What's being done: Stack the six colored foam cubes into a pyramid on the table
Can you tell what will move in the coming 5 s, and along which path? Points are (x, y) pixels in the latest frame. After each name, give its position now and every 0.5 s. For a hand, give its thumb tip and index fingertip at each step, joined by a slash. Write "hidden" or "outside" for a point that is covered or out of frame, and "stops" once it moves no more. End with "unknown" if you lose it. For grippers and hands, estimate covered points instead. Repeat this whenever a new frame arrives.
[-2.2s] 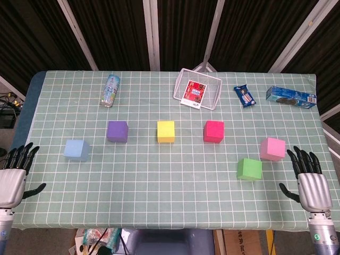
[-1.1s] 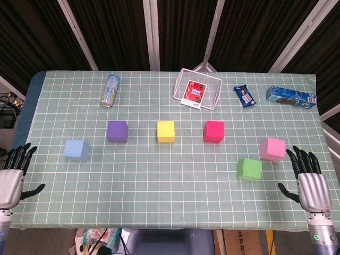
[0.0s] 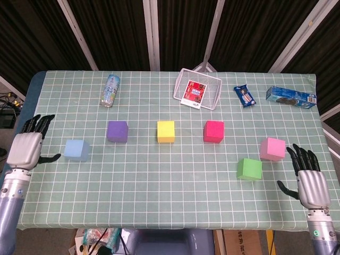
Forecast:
purple foam cube: (117, 132) (117, 132) (117, 132) (117, 132) (119, 132) (128, 131) (138, 130) (141, 130) (145, 132) (148, 132) (149, 132)
left robot hand: (60, 155)/(54, 116) (87, 139)/(88, 102) (102, 140)/(107, 105) (110, 141)/(115, 108) (115, 141)/(121, 110) (125, 139)/(130, 109) (135, 138)/(140, 107) (139, 138)/(143, 108) (143, 140)/(148, 110) (146, 140)/(152, 110) (147, 139)/(153, 110)
right robot hand: (278, 182)/(287, 148) (282, 181)/(293, 147) (283, 181)/(295, 147) stops

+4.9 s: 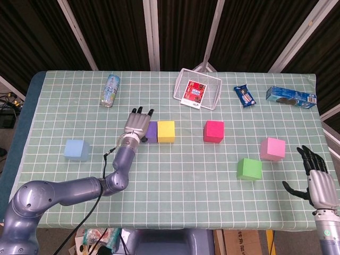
left robot hand: (147, 139)/(153, 110) (148, 139)/(153, 109) (149, 139)/(154, 109) (150, 141)/(155, 111) (148, 143)/(154, 111) (145, 142)/(151, 110) (125, 146)/(128, 108) (86, 155)/(82, 113) (73, 154)/(64, 112) (70, 152)/(60, 109) (70, 151)/(60, 109)
right robot hand: (283, 182)/(297, 148) (283, 182)/(297, 148) (283, 182)/(297, 148) (283, 182)/(297, 148) (283, 183)/(296, 148) (283, 183)/(296, 149) (284, 182)/(298, 148) (272, 169)/(281, 134) (242, 153)/(242, 118) (219, 149)/(217, 118) (217, 144)/(216, 115)

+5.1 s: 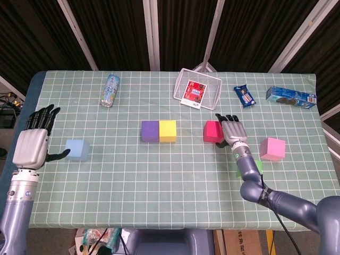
red foam cube: (214, 132) (214, 132) (212, 133) (205, 132) (198, 131) (192, 131) (188, 130) (187, 130) stops
left robot hand: (70, 150)/(59, 108) (70, 150)/(60, 108) (70, 150)/(59, 108) (70, 150)/(59, 107) (70, 149)/(59, 107) (68, 148)/(57, 106) (67, 147)/(55, 106) stops
right robot hand: (217, 143)/(216, 114) (216, 142)/(215, 116) (213, 141)/(213, 120) (207, 139)/(206, 119) (201, 138)/(197, 118) (195, 137)/(190, 118) (191, 137)/(186, 118) (190, 136)/(185, 117) stops

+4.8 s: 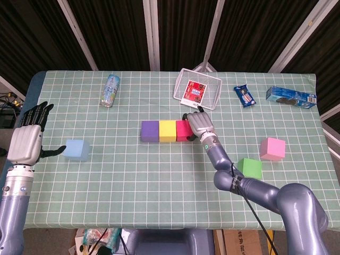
right robot hand: (188, 138)/(183, 118) (188, 138)/(183, 115) (189, 140)/(184, 111) (198, 144)/(193, 114) (209, 152)/(205, 121) (209, 157)/(205, 127) (206, 159)/(201, 130) (203, 160)/(198, 131) (201, 162)/(196, 133) (201, 162)/(195, 133) (203, 160)/(198, 131)

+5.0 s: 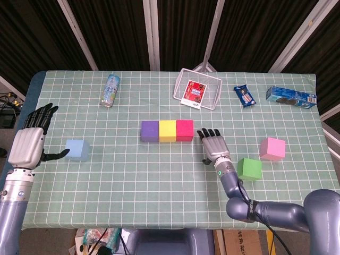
left robot hand: (69, 150)/(58, 107) (71, 150)/(60, 107) (70, 150)/(59, 107) (69, 149)/(58, 107) (69, 150)/(58, 108) (71, 152)/(61, 109) (71, 155)/(63, 115) (71, 160)/(63, 122) (71, 158)/(63, 119) (70, 157)/(60, 117) (69, 157)/(59, 116)
right robot hand: (203, 160)/(198, 131) (210, 158)/(206, 128) (203, 156)/(199, 126) (198, 156)/(193, 127) (199, 154)/(194, 124) (224, 150)/(222, 117) (269, 160)/(278, 125) (279, 167)/(289, 132) (261, 179)/(267, 145) (251, 186)/(255, 152) (248, 185)/(251, 153)

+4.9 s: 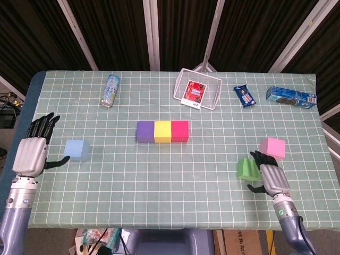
green foam cube: (250, 169) (250, 169) (250, 170) (246, 172) (239, 160) (232, 152) (226, 146) (208, 134) (194, 129) (181, 126) (174, 124)
left robot hand: (69, 157)/(59, 116) (69, 157)/(59, 116) (70, 157)/(60, 117) (70, 157)/(60, 117) (70, 158)/(60, 117) (70, 160)/(60, 118) (69, 160)/(59, 118) (66, 158)/(55, 116) (65, 158)/(54, 116) stops
right robot hand: (248, 185)/(251, 152) (249, 184)/(250, 153) (250, 182)/(251, 154) (247, 182)/(248, 156) (240, 171)/(239, 143) (233, 163)/(231, 134) (226, 157)/(223, 128) (210, 145)/(203, 117) (196, 140)/(189, 112) (183, 135)/(177, 108) (176, 133)/(171, 107)

